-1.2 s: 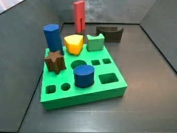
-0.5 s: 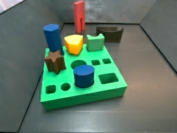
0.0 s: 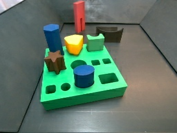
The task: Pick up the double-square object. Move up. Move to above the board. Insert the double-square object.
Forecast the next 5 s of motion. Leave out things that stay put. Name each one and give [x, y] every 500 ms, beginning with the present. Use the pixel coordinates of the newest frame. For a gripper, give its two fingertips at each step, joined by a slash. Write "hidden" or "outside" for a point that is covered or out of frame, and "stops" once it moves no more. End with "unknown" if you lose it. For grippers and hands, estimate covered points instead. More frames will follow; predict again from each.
red double-square object: [79, 17] [79, 17] [80, 17] [81, 16] [83, 12] [85, 7] [87, 1] [88, 1] [90, 0] [89, 1] [88, 3]
gripper: [91, 3]/[76, 0] [89, 11]/[76, 7] [85, 13]/[80, 11] [86, 11]/[80, 10] [86, 12]/[81, 11] [86, 3]/[80, 2] outside outside outside outside outside

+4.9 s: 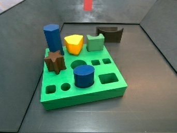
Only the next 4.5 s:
red double-square object: [88, 3] [90, 5] [93, 6] [101, 10] [101, 15] [102, 24] [104, 35] [110, 37] [105, 38] [103, 43]
gripper: outside outside outside outside outside [108, 11]/[100, 7] [108, 33]/[105, 27] [115, 35]/[111, 29] [111, 36]/[106, 30] [108, 42]/[105, 36]

